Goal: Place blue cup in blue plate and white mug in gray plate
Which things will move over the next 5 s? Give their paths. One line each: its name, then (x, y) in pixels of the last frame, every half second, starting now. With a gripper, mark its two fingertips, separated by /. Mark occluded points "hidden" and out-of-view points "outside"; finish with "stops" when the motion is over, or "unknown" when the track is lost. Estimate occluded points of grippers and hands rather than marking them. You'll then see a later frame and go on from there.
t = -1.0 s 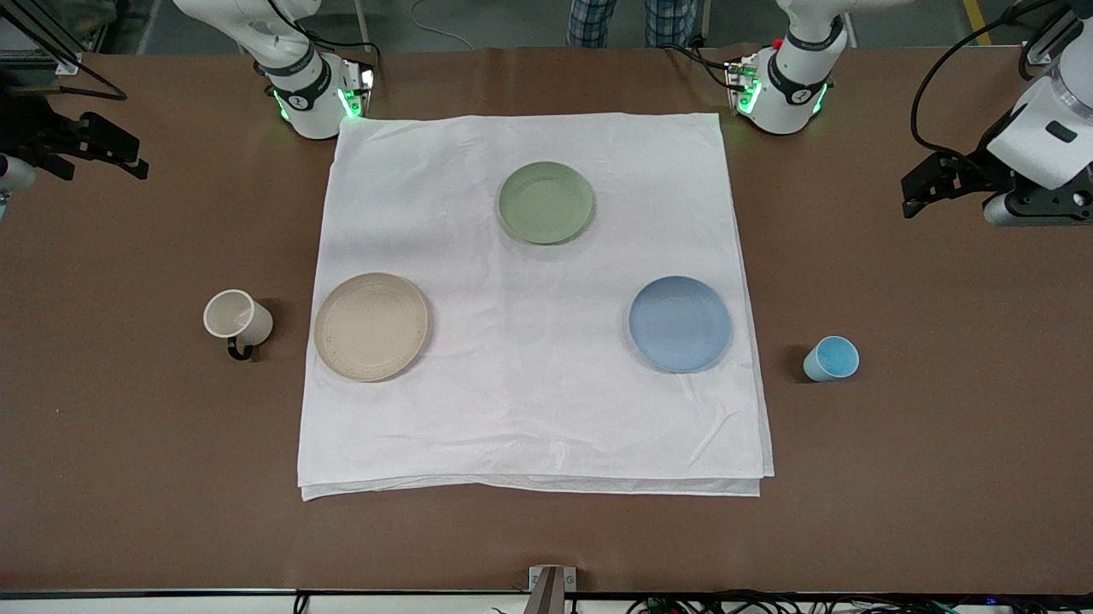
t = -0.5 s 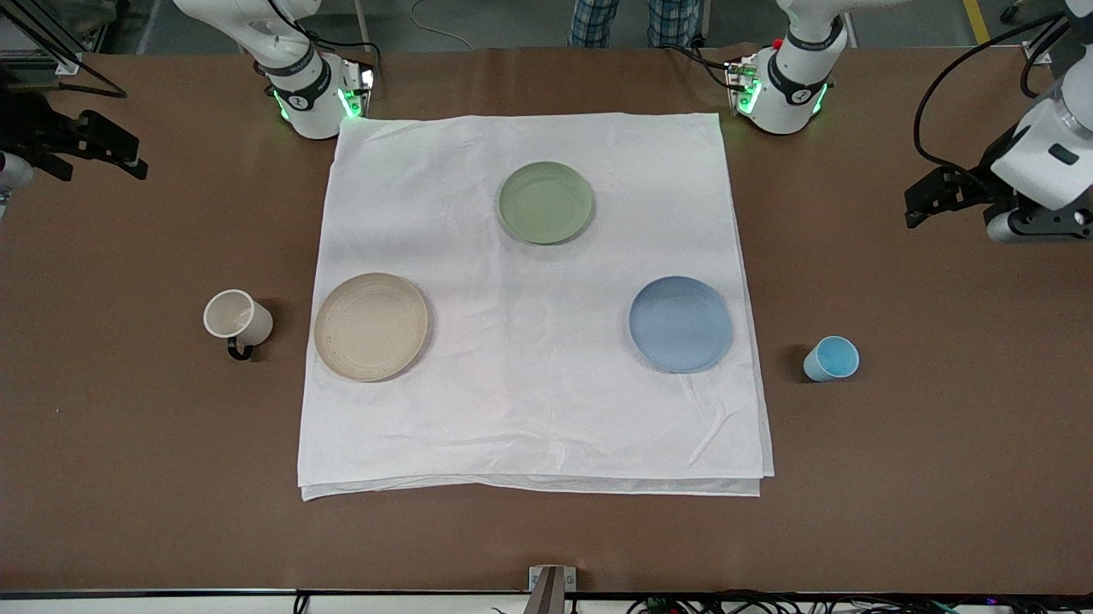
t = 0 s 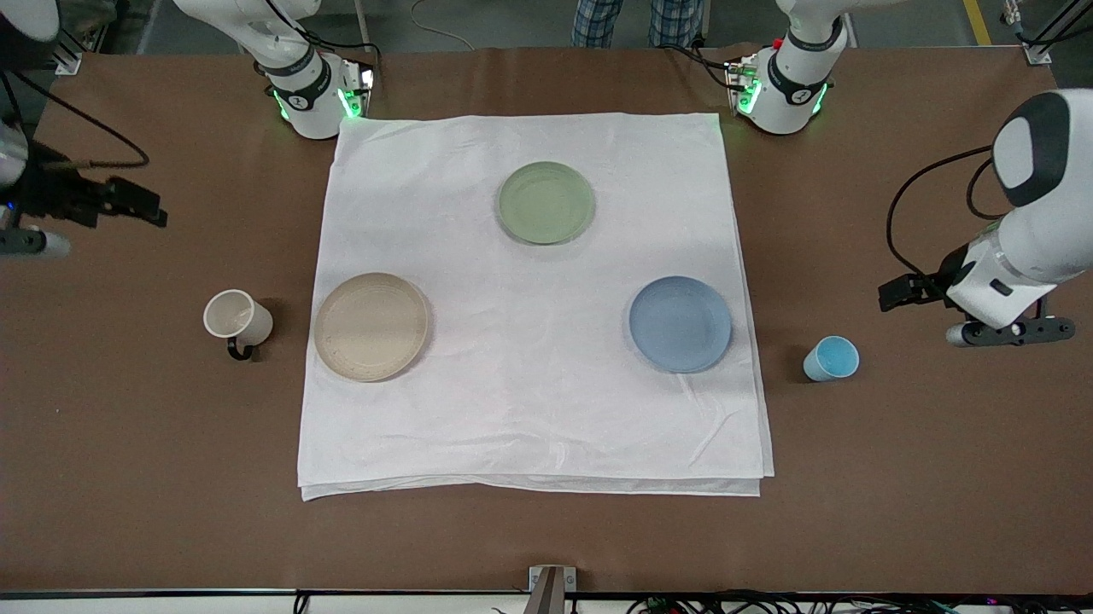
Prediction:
white mug with black handle: (237, 321) (237, 321) (237, 321) (239, 320) (265, 315) (335, 302) (369, 305) stops
blue cup: (830, 358) (830, 358) (830, 358) (809, 356) (745, 333) (692, 312) (694, 319) (701, 325) stops
robot's left gripper: (884, 306)/(942, 303) (858, 348)/(900, 343) (846, 361)/(867, 358) (837, 362)/(839, 362) (744, 322)/(746, 321) (693, 300)/(695, 299) (696, 322)/(721, 315) (782, 349)/(839, 337) (883, 290)/(957, 283) (910, 226)/(983, 224) (883, 191)/(955, 192)
robot's right gripper: (99, 221)/(163, 220) (144, 336)/(197, 339) (207, 353)/(250, 353) (225, 349)/(245, 349) (237, 345)/(245, 345) (312, 325)/(321, 326) (362, 330)/(370, 331) (311, 323)/(350, 330) (153, 303)/(208, 301) (102, 287)/(161, 286) (123, 269)/(183, 270)

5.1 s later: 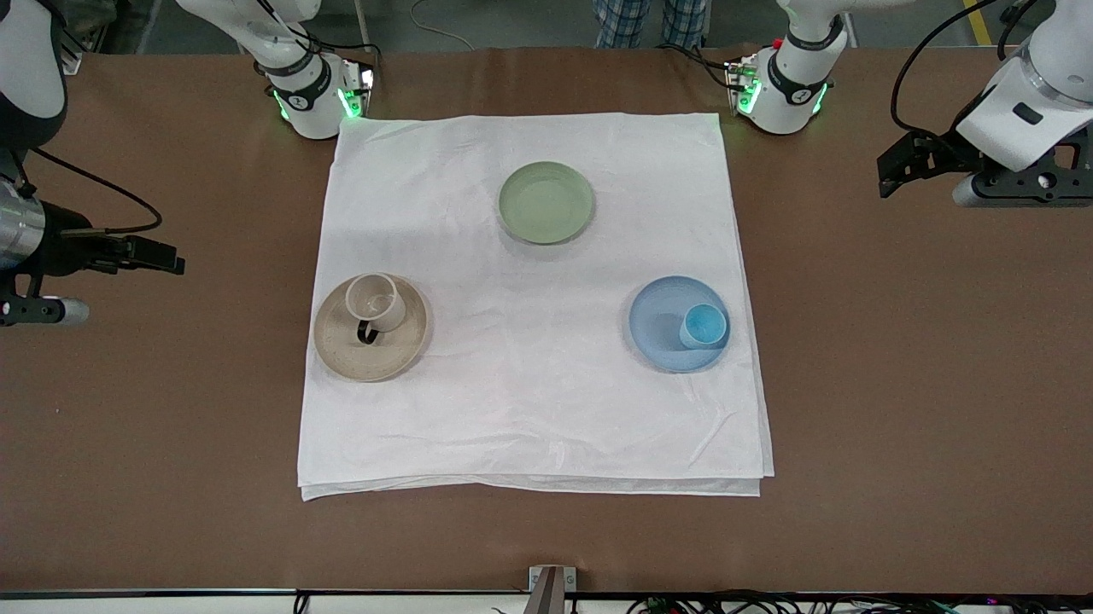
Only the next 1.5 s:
robot's right gripper: (121, 267)/(181, 267) (113, 231)/(177, 229) (106, 181)/(172, 178) (100, 175)/(166, 172)

